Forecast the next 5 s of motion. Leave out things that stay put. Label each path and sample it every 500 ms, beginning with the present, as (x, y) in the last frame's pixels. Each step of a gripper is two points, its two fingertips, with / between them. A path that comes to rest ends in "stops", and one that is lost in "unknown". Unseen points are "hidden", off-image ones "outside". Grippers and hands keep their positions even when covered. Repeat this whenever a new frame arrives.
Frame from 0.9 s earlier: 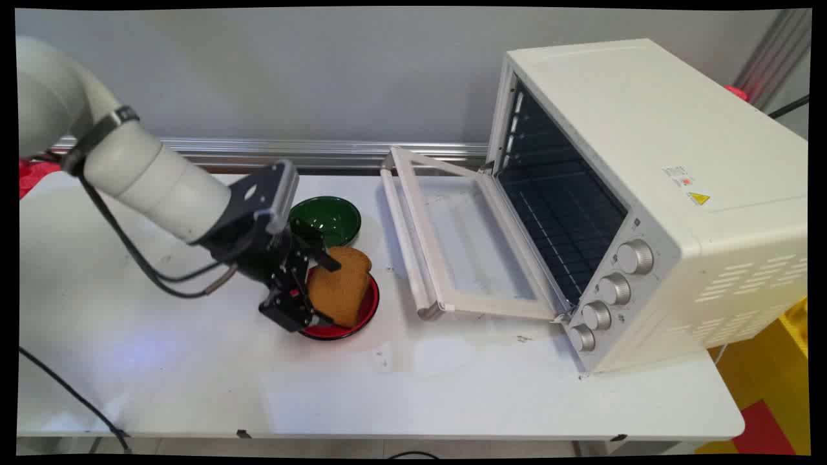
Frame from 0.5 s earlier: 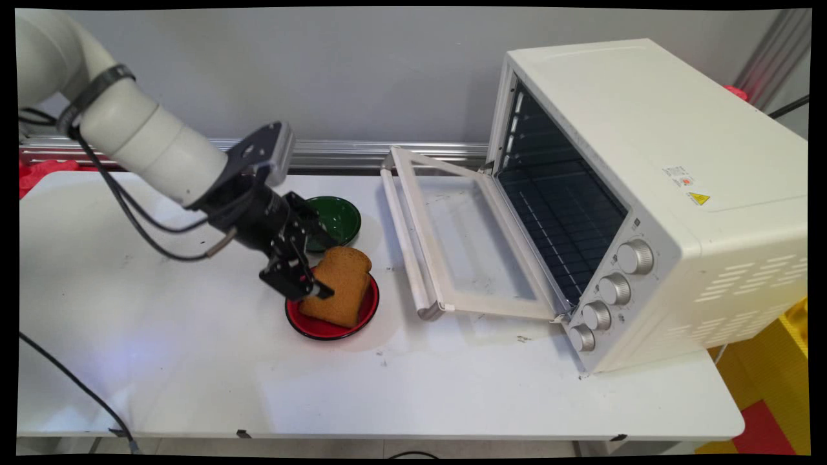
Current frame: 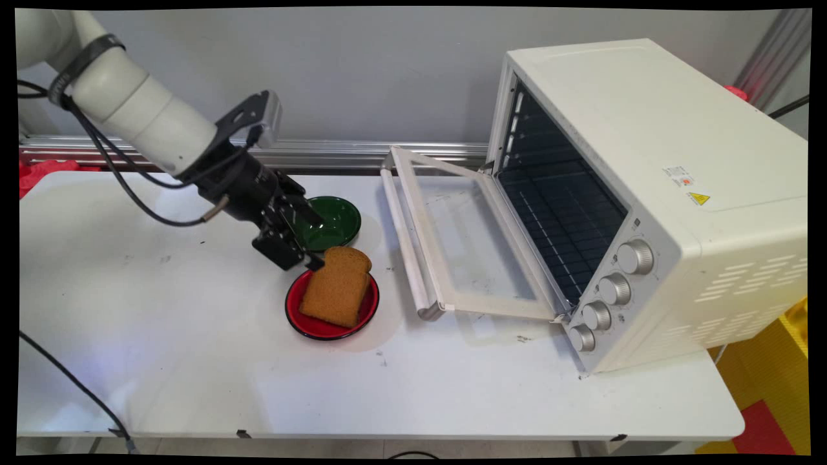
white oven door: (473, 238) (473, 238) (473, 238) (473, 238) (473, 238) (473, 238) (473, 238) (473, 238) (473, 238) (476, 228) (488, 212)
robot gripper: (322, 266)/(322, 221) (310, 252)/(308, 211) (308, 242)/(308, 210) (308, 232)/(309, 210) (314, 224)/(316, 216) (336, 223)/(338, 218) (364, 232)/(367, 227) (384, 241)/(387, 236) (399, 242)/(401, 236) (412, 227)/(415, 222) (435, 202)/(437, 197)

